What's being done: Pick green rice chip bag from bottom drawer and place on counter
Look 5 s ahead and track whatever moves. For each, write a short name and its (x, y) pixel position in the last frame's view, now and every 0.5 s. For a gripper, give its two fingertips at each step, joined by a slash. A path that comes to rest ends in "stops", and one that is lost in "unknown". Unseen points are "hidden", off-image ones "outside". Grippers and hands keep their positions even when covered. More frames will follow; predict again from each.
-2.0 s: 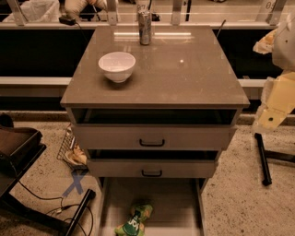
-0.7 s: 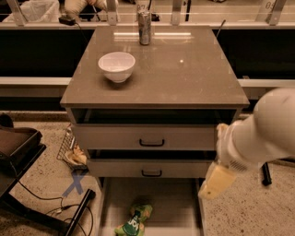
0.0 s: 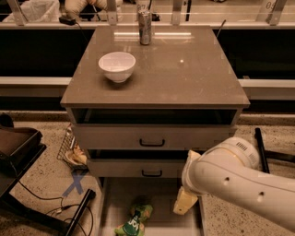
robot gripper: (177, 212)/(190, 152) (178, 209)/(192, 149) (170, 214)/(188, 157) (156, 220)/(177, 172) (148, 222)/(174, 179) (145, 218)/(173, 180) (142, 222)/(167, 184) (140, 223)/(165, 187) (135, 224)/(160, 194) (128, 224)/(152, 204) (124, 223)/(145, 210)

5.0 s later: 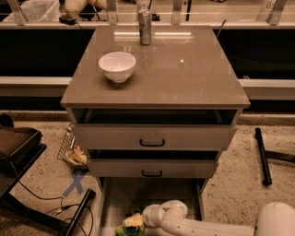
green rice chip bag: (135, 223) (134, 223) (133, 223) (132, 222) (133, 223) (139, 216) (147, 206) (153, 201) (156, 198) (175, 186) (202, 167)
robot gripper: (124, 223)/(145, 210) (124, 224)/(142, 214) (124, 224)/(138, 217) (126, 224)/(133, 219) (127, 224)/(132, 220) (133, 215)/(137, 212) (142, 204)/(146, 202) (148, 199)/(151, 197) (152, 196)/(155, 194) (170, 181)/(174, 179) (195, 161)/(200, 158)

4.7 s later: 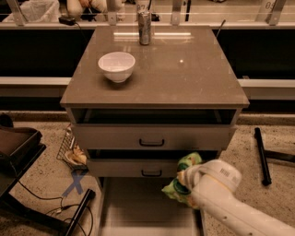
green rice chip bag: (184, 182) (212, 160) (227, 145) (242, 124) (270, 86) (259, 50) (242, 23) (226, 11) (218, 20) stops
robot gripper: (178, 176)/(182, 173) (204, 154)/(209, 151) (218, 139)/(223, 136) (232, 120)/(237, 117) (257, 83)/(263, 80) (247, 40)/(253, 36) (232, 13)/(238, 11) (218, 2)/(223, 1) (213, 6)/(217, 2) stops

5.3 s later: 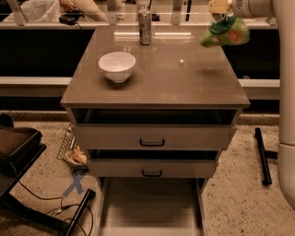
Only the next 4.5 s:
green rice chip bag: (225, 29) (234, 28) (233, 30) (212, 32) (176, 28) (144, 23) (145, 24) (151, 23) (162, 40) (172, 57)
robot gripper: (209, 6)/(220, 7) (199, 8)/(225, 8) (199, 8)/(224, 9) (205, 7)/(213, 9) (175, 3)/(181, 4) (146, 0)/(152, 0) (146, 0)/(153, 0) (137, 2)/(162, 2) (138, 3)/(171, 1) (142, 3)/(177, 0)

